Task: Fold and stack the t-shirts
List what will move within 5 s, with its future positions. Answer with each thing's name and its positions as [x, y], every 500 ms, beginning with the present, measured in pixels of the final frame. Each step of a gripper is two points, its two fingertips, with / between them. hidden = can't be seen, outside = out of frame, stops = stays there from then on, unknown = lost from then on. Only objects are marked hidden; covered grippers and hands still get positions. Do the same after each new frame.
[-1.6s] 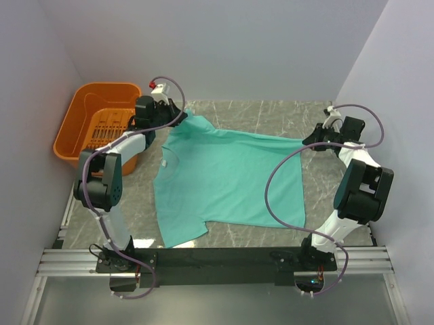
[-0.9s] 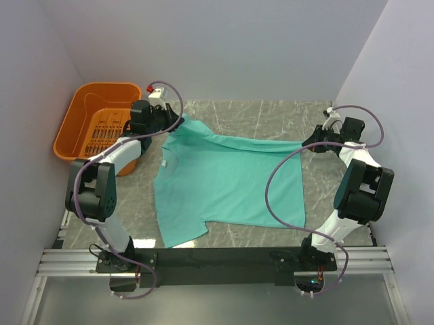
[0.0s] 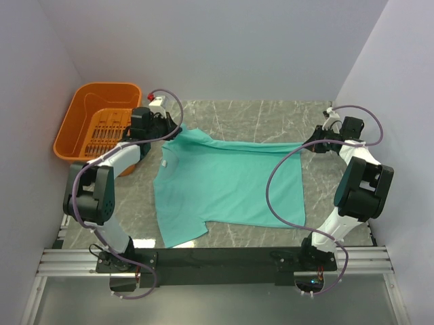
robot's left gripper: [182, 129]/[182, 129] [181, 134]/[181, 134] [182, 137]/[182, 137] [182, 138]/[182, 138] [184, 142]/[184, 142] [183, 145]/[183, 145] [179, 148]/[184, 150] [176, 128]/[191, 133] [188, 147]/[201, 149] [195, 155]/[202, 157] [199, 167]/[206, 170]
robot's right gripper: [303, 145]/[303, 145] [302, 147]/[302, 147] [302, 150]/[302, 150] [305, 153]/[311, 153] [304, 153]/[311, 153] [303, 154]/[310, 154] [303, 154]/[310, 154] [302, 155]/[308, 155] stops

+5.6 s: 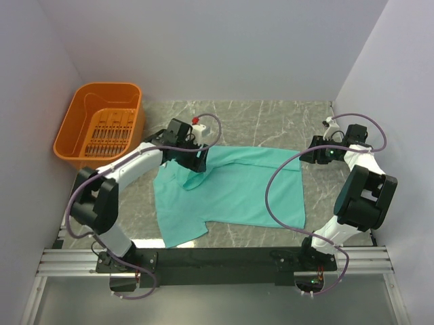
robot's left gripper: [193, 164]/[206, 170] [199, 158]/[209, 162] [209, 180]/[217, 184] [168, 141]/[180, 138] [164, 149]/[173, 145] [168, 147]/[170, 146] [169, 138]/[169, 138] [168, 136]/[168, 136] [168, 135]/[168, 135] [167, 135]/[167, 135] [166, 134]/[171, 131]
robot's right gripper: [300, 158]/[306, 158] [300, 158]/[306, 158] [300, 158]/[306, 158] [302, 156]/[308, 156] [300, 158]/[306, 158] [299, 159]/[305, 159] [298, 160]/[304, 161] [298, 163]/[304, 164] [292, 168]/[296, 169] [296, 168]/[296, 168] [296, 167]/[301, 168]

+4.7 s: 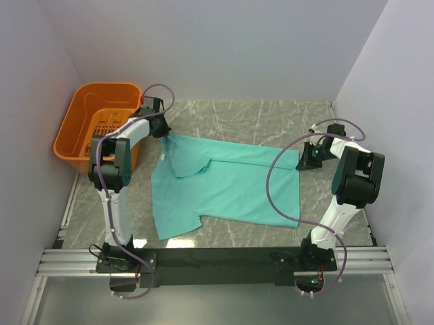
robot's left gripper: [168, 134]/[168, 134] [166, 131]/[175, 127] [149, 137]/[169, 132] [149, 209]/[161, 196] [159, 243]/[171, 231] [158, 242]/[164, 237] [166, 227]/[166, 227] [169, 226]/[169, 226] [170, 225]/[170, 225] [170, 225]/[170, 225] [172, 213]/[172, 213]
robot's right gripper: [297, 169]/[297, 169] [303, 158]/[311, 158] [289, 203]/[291, 191] [287, 223]/[285, 210] [286, 220]/[285, 207] [284, 217]/[285, 205] [289, 220]/[287, 208] [292, 227]/[290, 217] [288, 231]/[285, 220] [288, 222]/[288, 218] [283, 219]/[283, 219]

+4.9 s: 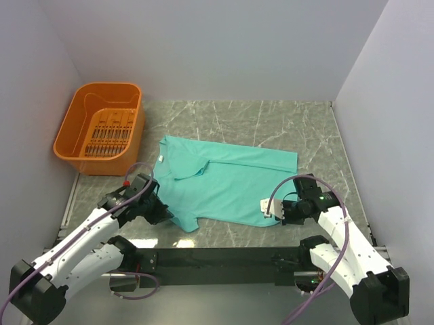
teal t-shirt: [220, 182] [222, 178] [224, 175] [224, 171] [224, 170] stops
robot's left gripper: [172, 215]/[172, 215] [166, 200]/[166, 200] [171, 170]/[171, 170] [172, 154]/[172, 154] [173, 144]/[173, 144] [175, 143]/[175, 143] [176, 142]/[176, 142] [178, 136]/[178, 136] [178, 138]/[178, 138] [171, 134]/[182, 124] [158, 169]/[173, 159]
robot's right gripper: [283, 218]/[283, 218] [289, 209]/[289, 209] [287, 201]/[287, 201] [289, 190]/[289, 190] [289, 184]/[289, 184] [289, 183]/[289, 183] [289, 182]/[289, 182] [290, 182]/[290, 182] [290, 180]/[290, 180] [295, 169]/[301, 165] [289, 180]/[296, 174]

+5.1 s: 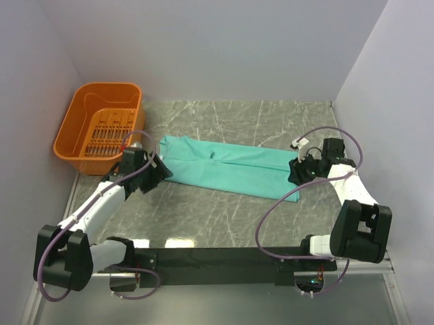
teal t-shirt: [224, 168] [224, 168] [224, 168] [226, 168] [246, 170] [259, 170] [242, 155] [228, 150] [222, 150] [220, 155] [220, 167]
robot's left gripper: [157, 184]/[172, 174] [160, 190]/[171, 178] [167, 183]/[173, 177] [183, 175]/[188, 171] [207, 169]/[210, 167] [217, 164]/[217, 163] [202, 139]/[203, 139] [188, 133]/[199, 129] [161, 146]/[179, 141] [148, 166]/[166, 160] [152, 177]/[169, 171]
robot's right gripper: [288, 180]/[295, 174] [285, 151]/[291, 147] [269, 158]/[269, 158] [277, 156]/[277, 156] [297, 160]/[297, 160] [304, 160]/[308, 158] [296, 162]/[301, 160] [285, 173]/[288, 170] [261, 185]/[262, 182] [251, 191]/[251, 189] [218, 220]/[217, 217]

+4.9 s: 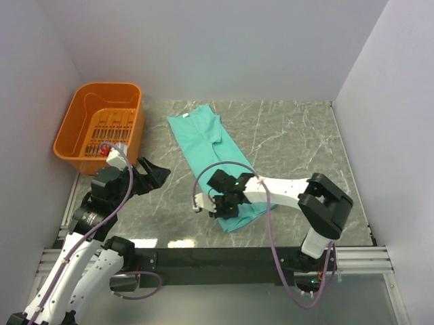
robot's left gripper: [152, 176]/[169, 170] [159, 174]/[175, 173] [213, 205]/[228, 217] [230, 214]/[240, 229] [236, 222]/[236, 223] [232, 227]/[232, 227] [226, 228]/[226, 228] [228, 225]/[228, 225] [228, 225]/[228, 225] [225, 223]/[225, 223] [224, 212]/[224, 212]
robot's right gripper: [226, 217]/[226, 215] [223, 191]/[223, 182] [283, 198]/[282, 185] [285, 206]/[282, 191] [285, 206]/[281, 192] [284, 210]/[278, 196] [276, 217]/[269, 203] [268, 224]/[260, 211] [261, 219]/[259, 215] [260, 212]/[260, 212] [254, 201]/[254, 201]

